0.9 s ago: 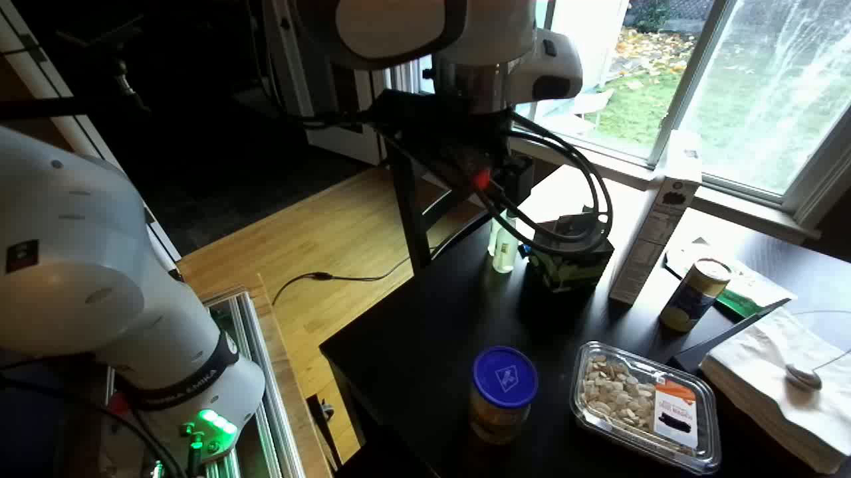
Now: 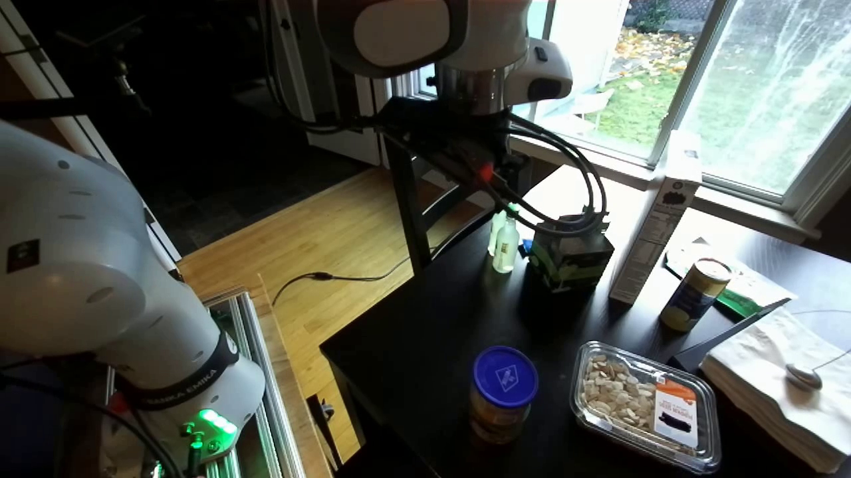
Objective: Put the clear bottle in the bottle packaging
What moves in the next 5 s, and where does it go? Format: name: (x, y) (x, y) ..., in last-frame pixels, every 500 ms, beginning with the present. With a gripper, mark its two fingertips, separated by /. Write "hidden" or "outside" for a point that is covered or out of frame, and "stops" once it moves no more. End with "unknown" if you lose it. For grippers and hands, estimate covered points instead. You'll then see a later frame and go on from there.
clear bottle with green cap: (507, 242) (507, 242) (507, 242) (507, 242) (507, 242) (507, 242) (507, 242) (507, 242) (517, 229) (537, 203) (551, 188)
gripper: (500, 209)/(455, 180) (514, 209)/(470, 186) (527, 205)/(487, 185) (531, 213)/(496, 196) (527, 216)/(500, 202) (523, 218)/(499, 207) (525, 215)/(502, 206) (519, 218)/(507, 213) (527, 207)/(515, 202) (550, 175)/(537, 171) (565, 158)/(552, 153)

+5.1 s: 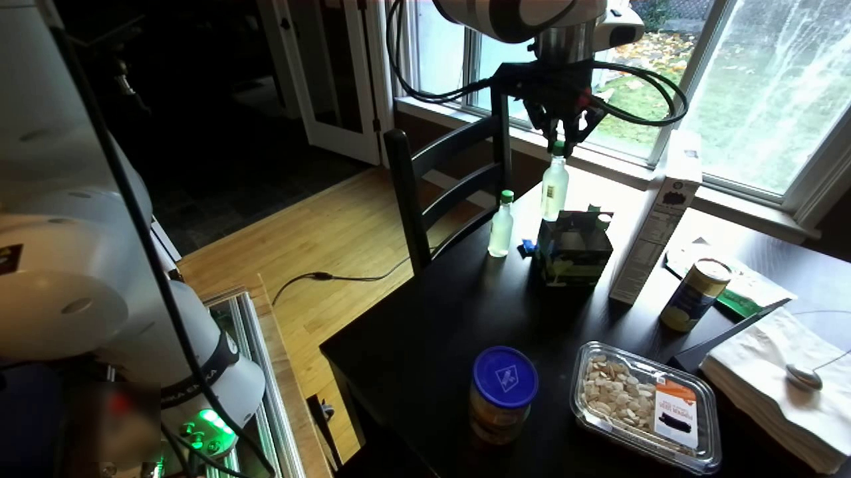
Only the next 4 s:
clear bottle with green cap: (555, 185) (558, 193) (559, 203) (559, 212) (560, 223) (558, 242) stops
gripper: (568, 155)/(554, 151) (571, 165)/(558, 160) (578, 166)/(565, 162) (573, 176)/(561, 171) (573, 195)/(560, 190) (571, 213)/(559, 207) (579, 211)/(555, 198) (563, 198)/(525, 177) (556, 233)/(519, 208)

